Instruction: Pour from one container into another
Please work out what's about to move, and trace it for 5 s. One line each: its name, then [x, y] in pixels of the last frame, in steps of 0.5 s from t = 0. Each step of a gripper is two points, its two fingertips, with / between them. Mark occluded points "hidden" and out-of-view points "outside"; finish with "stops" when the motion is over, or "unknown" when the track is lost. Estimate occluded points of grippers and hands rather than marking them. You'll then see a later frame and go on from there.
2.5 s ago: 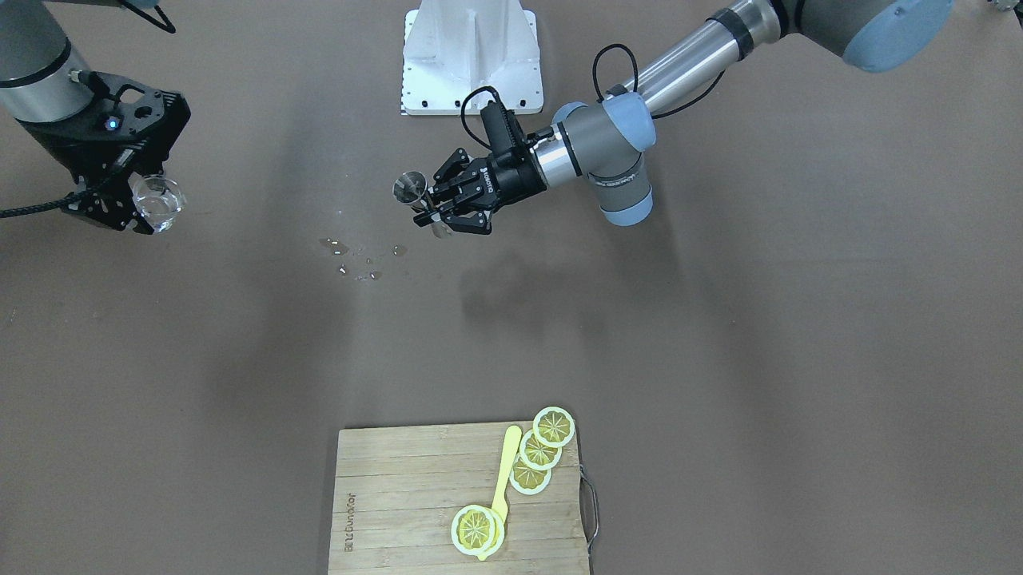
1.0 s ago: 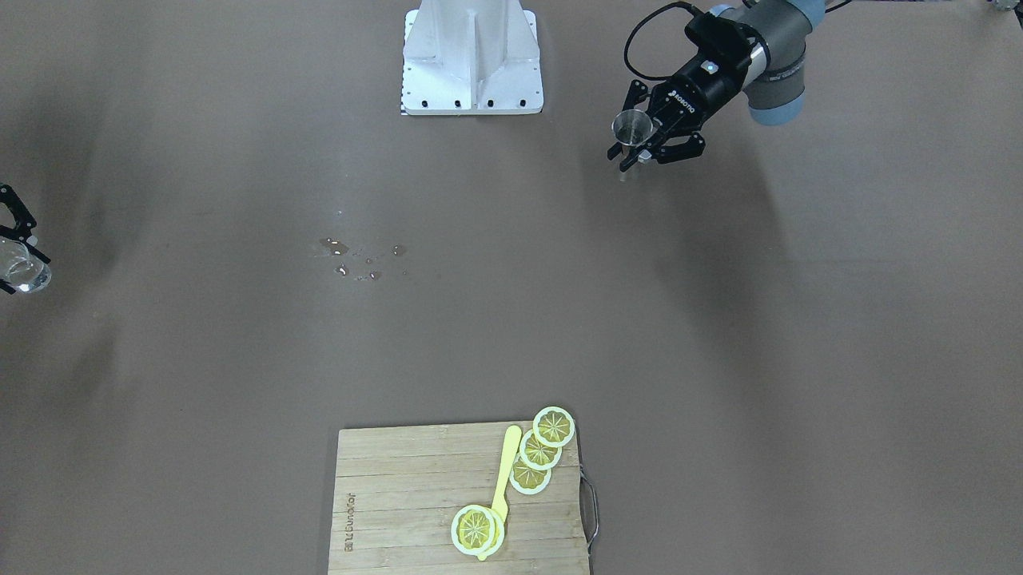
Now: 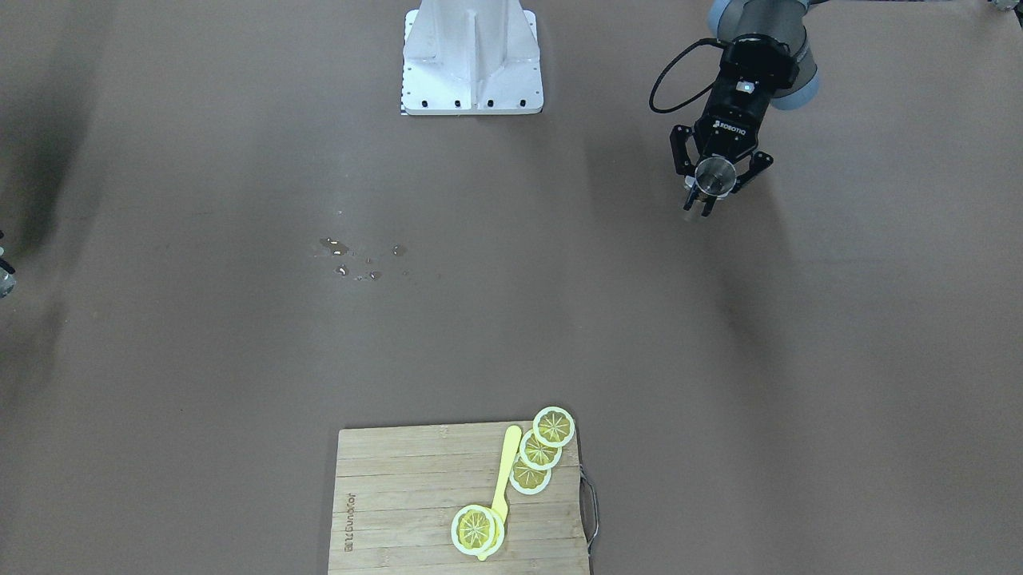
small clear glass cup: [2, 280] hidden [3, 292] [11, 290] [20, 288] [27, 286] stops
steel double-cone jigger: [708, 187] [760, 231] [817, 254] [845, 263] [865, 268] [858, 271] [860, 272] stops
robot's left gripper: [709, 220]/[694, 216] [764, 259]/[748, 258] [824, 276]/[809, 279] [860, 282]/[847, 288] [877, 284]/[866, 290] [868, 288]/[859, 294] [861, 288]/[852, 294] [868, 290]/[860, 295] [882, 285]/[874, 291] stops
robot's right gripper: [11, 274]/outside outside [13, 285]/outside [32, 288]/[3, 309] [43, 284]/[15, 305] [50, 282]/[23, 303] [54, 280]/[27, 301] [56, 280]/[29, 301] [56, 280]/[30, 301] [61, 266]/[11, 305] [57, 255]/[7, 295]

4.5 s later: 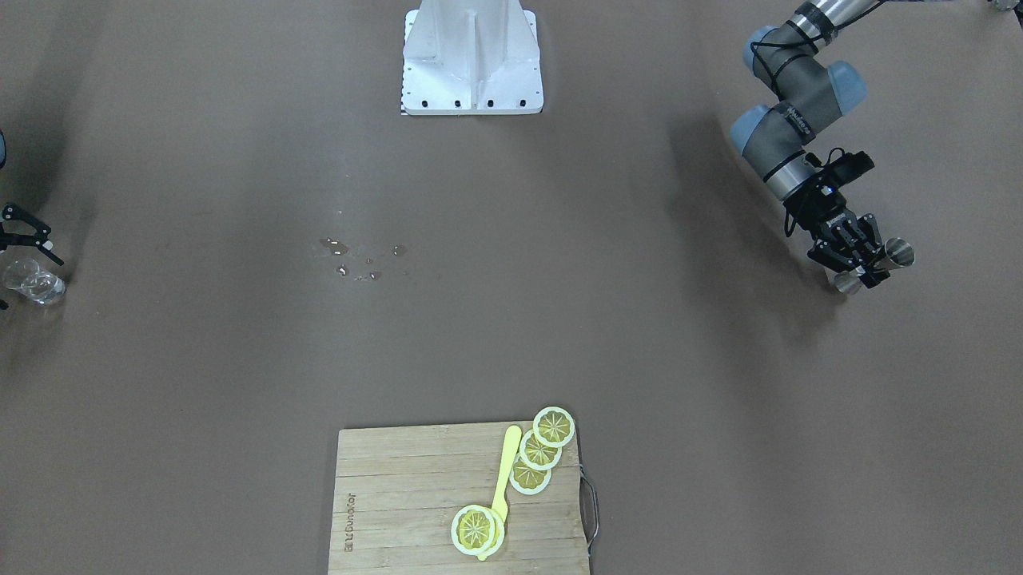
robot's left gripper: [884, 280]/[876, 286] [881, 279]/[872, 285] [884, 273]/[863, 288] [888, 259]/[850, 283] [913, 238]/[874, 264] [927, 214]/[883, 240] [903, 202]/[849, 229] [816, 216]/[754, 237] [717, 229]/[653, 233] [690, 240]/[630, 227] [753, 261]/[692, 234]
robot's right gripper: [61, 266]/[11, 305] [56, 254]/[7, 293] [40, 221]/outside [16, 196]/outside [0, 198]/outside outside outside outside outside outside outside

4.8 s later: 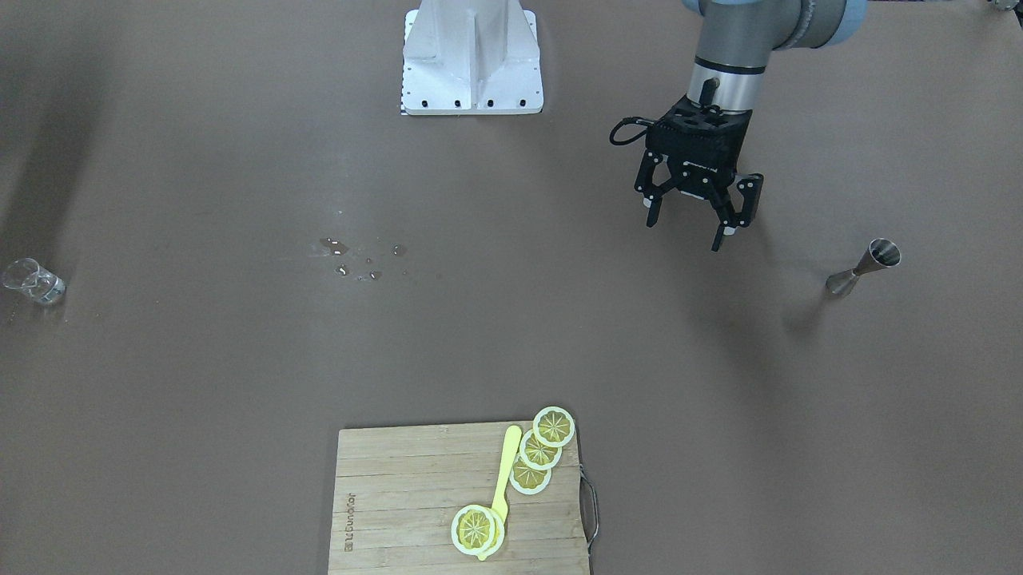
robot's left gripper: [715, 251]/[656, 228] [846, 270]/[778, 240] outside/[948, 214] outside outside outside stops

